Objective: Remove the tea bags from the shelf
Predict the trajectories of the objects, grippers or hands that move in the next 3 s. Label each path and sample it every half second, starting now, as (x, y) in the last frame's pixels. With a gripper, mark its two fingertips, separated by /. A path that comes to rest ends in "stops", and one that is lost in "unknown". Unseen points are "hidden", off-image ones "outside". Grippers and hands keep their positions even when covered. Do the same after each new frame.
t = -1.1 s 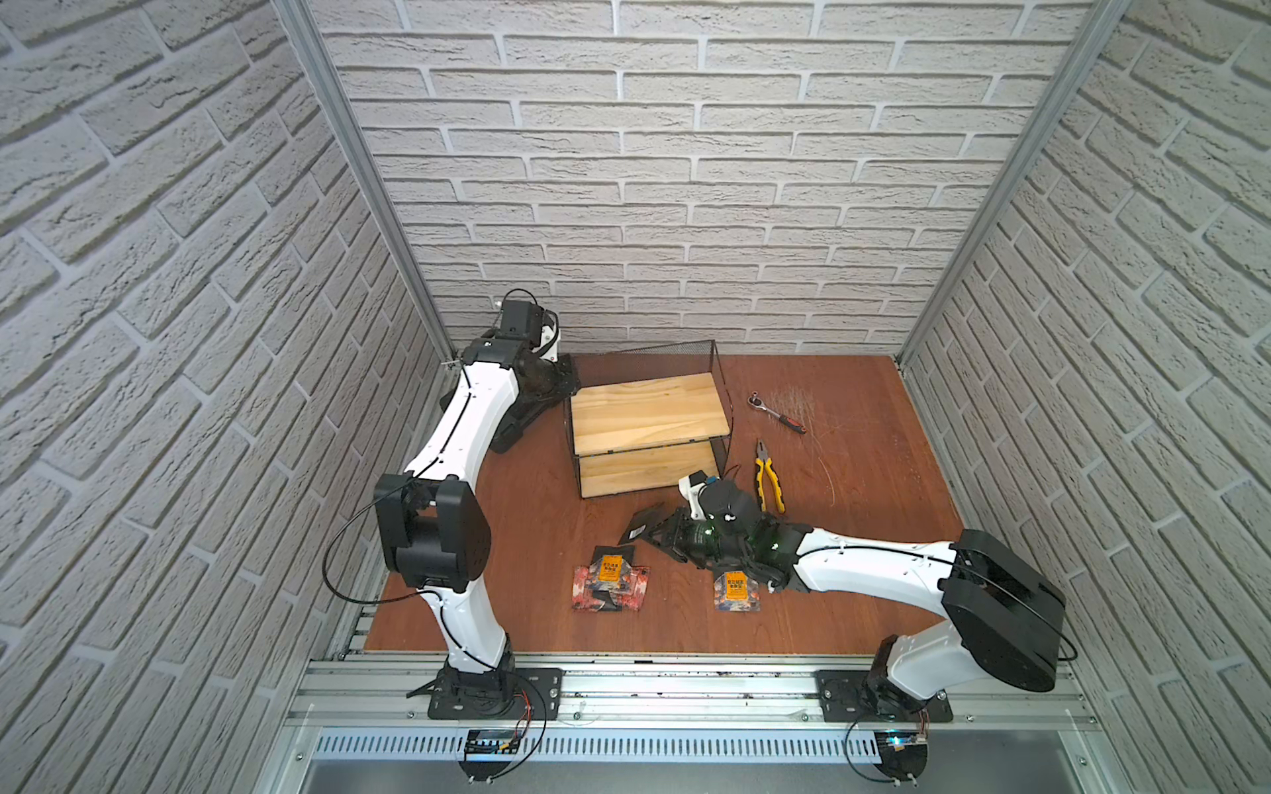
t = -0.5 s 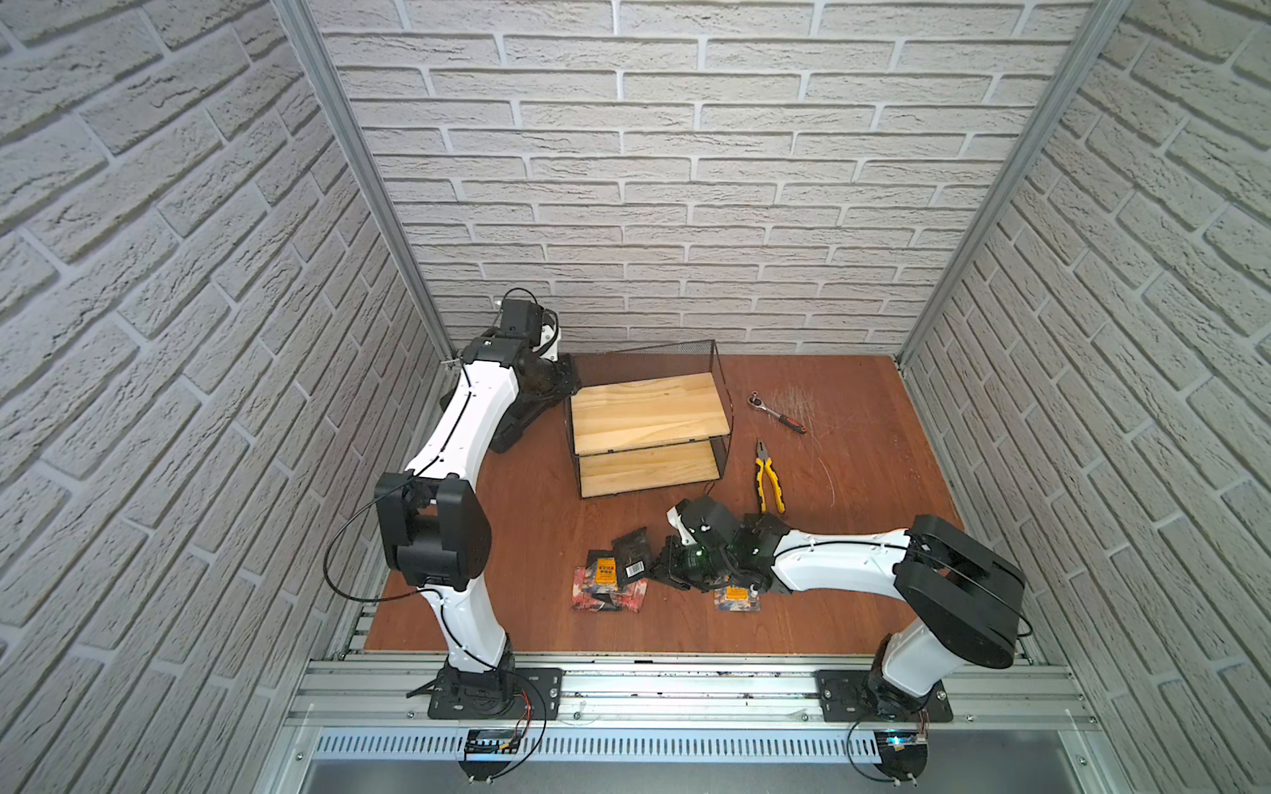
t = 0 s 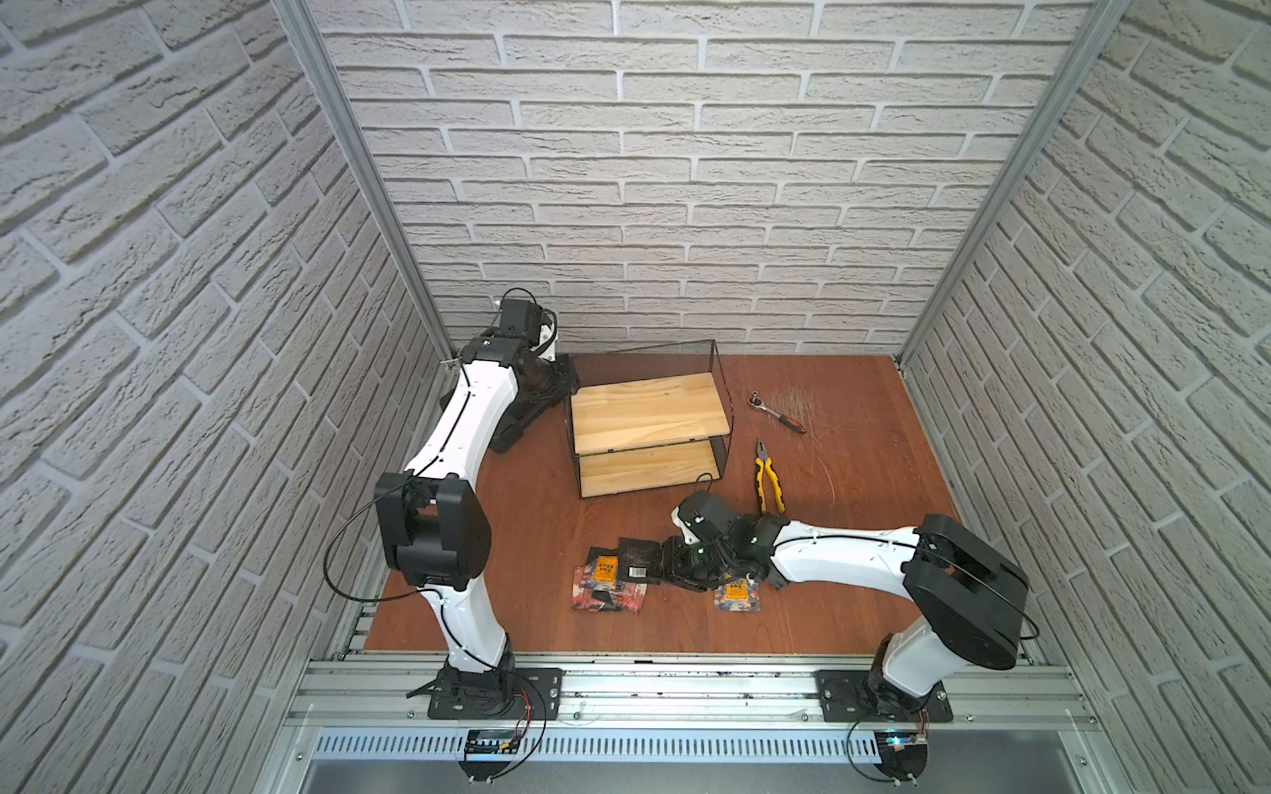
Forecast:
left gripper: (578, 385)/(574, 363) (572, 383)/(570, 351) (550, 444)/(542, 414) (535, 473)/(528, 445) (523, 487)/(519, 460) (531, 491)/(528, 463) (538, 497)/(536, 467)
right gripper: (661, 554)/(657, 574) (701, 508)/(693, 534) (804, 477)/(794, 508) (818, 465)/(813, 495) stops

